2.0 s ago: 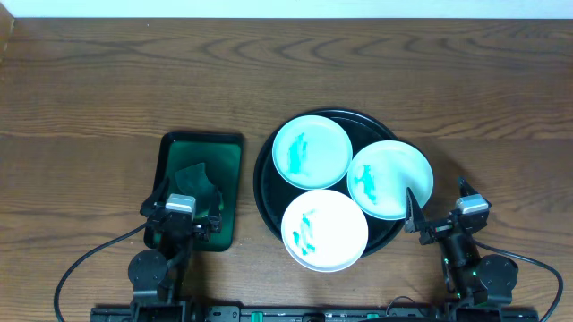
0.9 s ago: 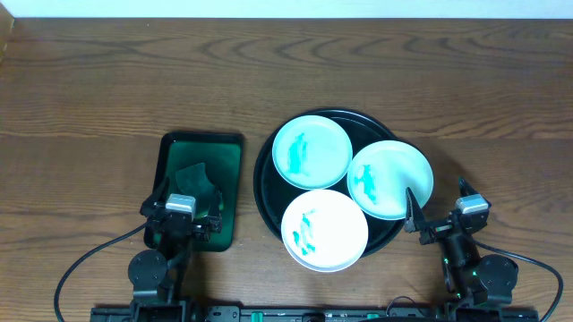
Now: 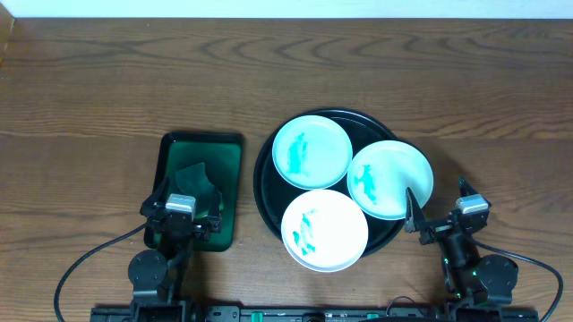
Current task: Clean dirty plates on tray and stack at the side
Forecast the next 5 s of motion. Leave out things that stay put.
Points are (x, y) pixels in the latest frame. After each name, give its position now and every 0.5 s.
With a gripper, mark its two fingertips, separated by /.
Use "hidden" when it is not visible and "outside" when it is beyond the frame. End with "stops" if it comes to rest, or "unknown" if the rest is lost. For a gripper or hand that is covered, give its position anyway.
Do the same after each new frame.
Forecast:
robot's left gripper: (169, 180)/(214, 186) (169, 180)/(214, 186) (169, 180)/(214, 186) (169, 180)/(214, 186) (169, 180)/(214, 186) (169, 180)/(214, 186) (170, 180)/(214, 185) (172, 190)/(214, 190) (172, 191)/(215, 185) (174, 218)/(216, 201) (174, 213)/(216, 197)

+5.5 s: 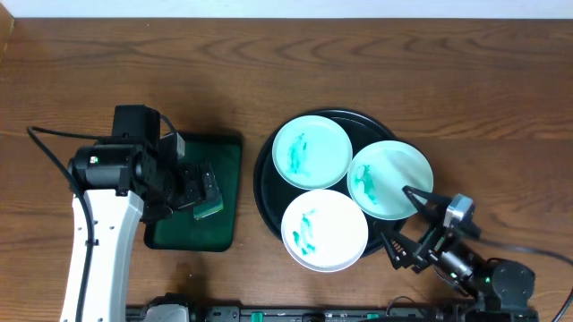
robot's left gripper: (174, 206)/(216, 190) (174, 202)/(216, 187) (174, 199)/(216, 184) (174, 197)/(216, 182) (174, 194)/(216, 179) (167, 192)/(210, 178) (167, 193)/(210, 179) (170, 194)/(206, 182) (170, 189)/(206, 176) (184, 174)/(189, 172) (186, 193)/(207, 185)
robot's right gripper: (376, 222)/(401, 190) (371, 183)/(380, 157) (388, 136)/(425, 126) (412, 180)/(457, 191) (402, 162)/(449, 168) (313, 126)/(353, 117) (330, 140)/(359, 139) (330, 148)/(345, 147) (335, 149)/(342, 149) (342, 151)/(342, 151) (344, 152)/(344, 152)

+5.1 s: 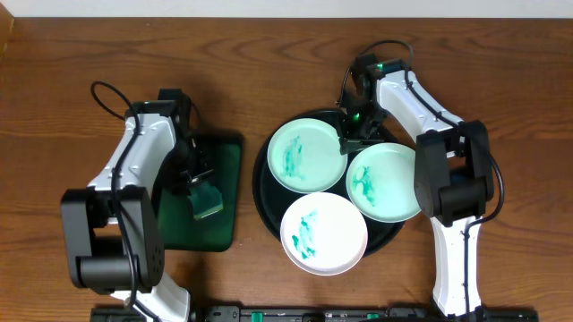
green sponge: (200, 191) (200, 191) (200, 191) (200, 191) (202, 190) (205, 189) (206, 187) (190, 177) (191, 187) (193, 189) (197, 190)
robot's left gripper: (190, 193)/(209, 185) (193, 195)/(216, 179) (192, 203)/(216, 185) (187, 197)/(215, 177) (188, 199)/(215, 180) (203, 190)/(205, 189) (203, 188)/(205, 187) (184, 176)/(186, 175) (190, 191)/(192, 190) (186, 180)/(188, 179) (198, 199)/(200, 198)

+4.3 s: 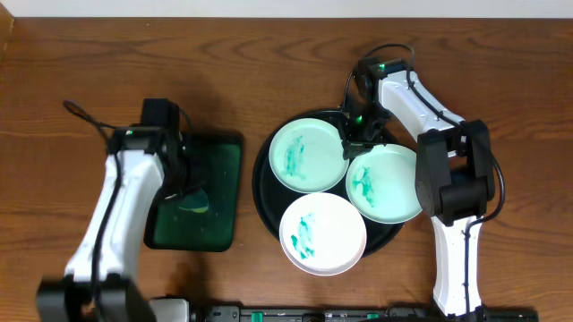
green sponge: (192, 189) (193, 191) (203, 189) (201, 195) hidden hidden hidden hidden (226, 180) (263, 168) (300, 159)
robot's left gripper: (188, 187)/(190, 187) (192, 192)/(194, 191) (200, 187)/(203, 186) (196, 189)/(199, 188) (178, 145)/(180, 145) (176, 143)/(178, 143) (176, 143)/(178, 143) (181, 174)/(183, 173) (215, 188)/(217, 187) (259, 167)/(261, 166) (306, 146)/(308, 146)

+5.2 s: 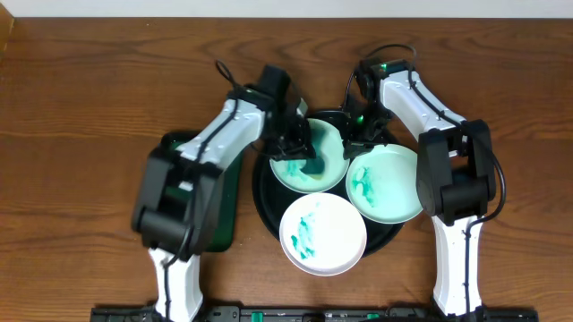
green sponge: (314, 156) (321, 162) (304, 162) (293, 159) (305, 158) (316, 156) (329, 154) (308, 152) (293, 162) (306, 174) (331, 171)
mint green plate: (310, 156) (311, 157) (310, 157) (312, 158) (316, 159) (319, 161) (319, 162) (319, 162) (315, 165) stops
mint green plate: (389, 183) (389, 184) (389, 185) (390, 187) (395, 188) (398, 188) (399, 187) (399, 186) (398, 180) stops
white plate: (323, 234) (324, 236) (323, 236) (324, 237) (330, 239) (334, 240) (337, 240) (338, 241) (345, 242) (349, 243) (349, 244)
round black tray: (331, 185) (332, 185) (332, 185) (333, 186) (338, 186) (341, 187) (342, 188) stops
robot's left gripper: (312, 156)/(314, 156) (318, 167)/(319, 166) (294, 168)/(296, 168) (276, 150)/(278, 150) (301, 149)/(303, 149) (318, 163)/(320, 164) (332, 157)/(334, 157) (298, 152)/(300, 151) (279, 167)/(281, 167) (305, 177)/(307, 177) (334, 172)/(336, 172)

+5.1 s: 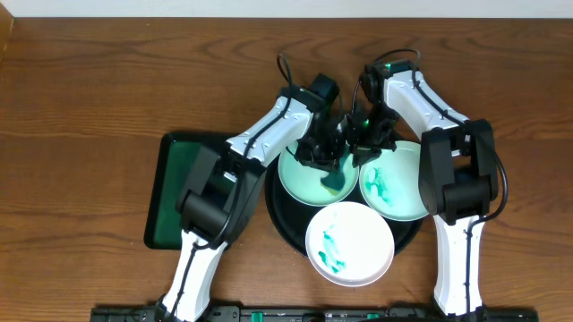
green sponge: (337, 170) (315, 150) (296, 157) (307, 166) (313, 163) (273, 158) (212, 157) (198, 179) (191, 188) stops
mint green plate: (319, 168) (318, 163) (319, 164) (319, 166) (320, 165) (319, 165) (319, 165) (319, 165) (314, 163) (307, 151) (304, 135)
robot's left gripper: (335, 169)/(337, 169) (307, 146)/(308, 145) (287, 163)/(289, 163) (304, 170)/(305, 170) (317, 167)/(319, 167) (268, 147)/(270, 147) (203, 154)/(206, 154) (180, 188)/(204, 178) (176, 184)/(208, 171) (173, 176)/(207, 160) (163, 149)/(199, 135)
robot's right gripper: (355, 165)/(355, 165) (357, 166)/(357, 166) (357, 165)/(357, 165) (357, 166)/(357, 166) (358, 166)/(358, 166) (357, 165)/(357, 165) (357, 165)/(357, 165) (357, 165)/(357, 165) (353, 161)/(353, 161) (337, 147)/(337, 147) (343, 126)/(343, 126)

